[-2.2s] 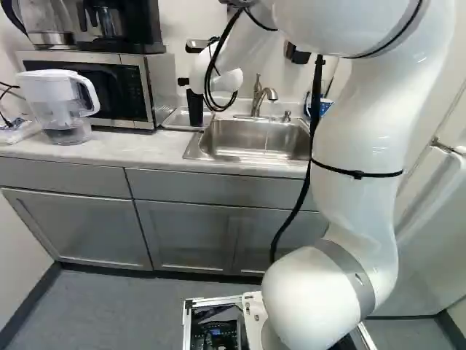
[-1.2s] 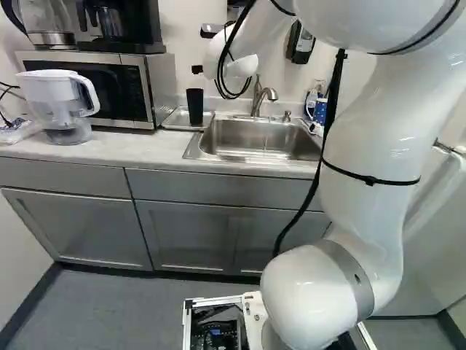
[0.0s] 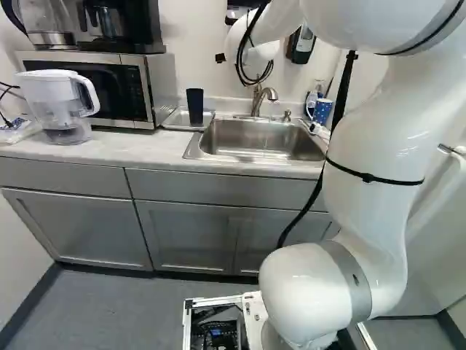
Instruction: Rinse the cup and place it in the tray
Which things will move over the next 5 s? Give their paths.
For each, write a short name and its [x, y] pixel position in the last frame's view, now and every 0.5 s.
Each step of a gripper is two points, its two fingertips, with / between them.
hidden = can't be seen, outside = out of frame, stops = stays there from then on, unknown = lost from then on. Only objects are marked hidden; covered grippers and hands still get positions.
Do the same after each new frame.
black gripper with orange tips: [221, 62]/[253, 66] [227, 63]/[259, 69] [228, 67]/[260, 74] [228, 71]/[260, 79] [228, 72]/[260, 80] [228, 72]/[260, 81] [228, 74]/[260, 82] [229, 73]/[261, 82] [232, 73]/[264, 83] [237, 73]/[269, 85] [244, 75]/[277, 90]

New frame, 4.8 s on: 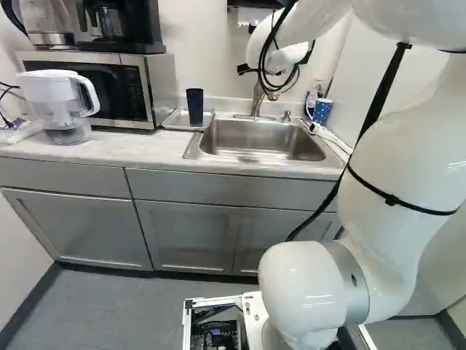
black gripper with orange tips: [241, 74]/[273, 87] [249, 79]/[282, 95] [254, 90]/[290, 105] [257, 108]/[294, 116] [259, 123]/[296, 125] [260, 128]/[296, 129] stops

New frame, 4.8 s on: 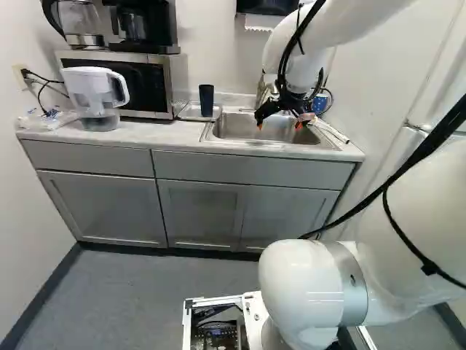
metal faucet handle: [262, 80] [258, 80] [253, 79] [246, 77] stops
black gripper with orange tips: [260, 129]/[296, 130] [260, 129]/[296, 130] [260, 129]/[296, 130] [260, 130]/[296, 130] [260, 130]/[296, 130] [260, 130]/[296, 130] [259, 131]/[295, 131] [257, 132]/[293, 133] [255, 134]/[291, 135] [250, 139]/[286, 141] [246, 145]/[280, 151]

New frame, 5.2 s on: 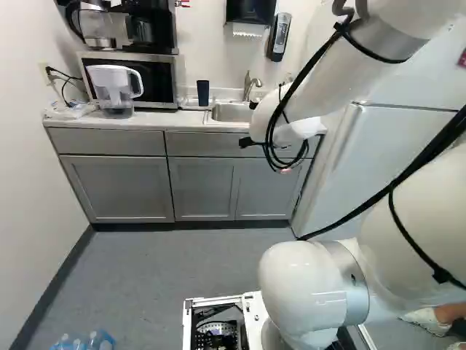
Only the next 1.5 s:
black gripper with orange tips: [244, 147]/[278, 156] [241, 153]/[275, 166] [240, 158]/[273, 174] [240, 162]/[272, 179]

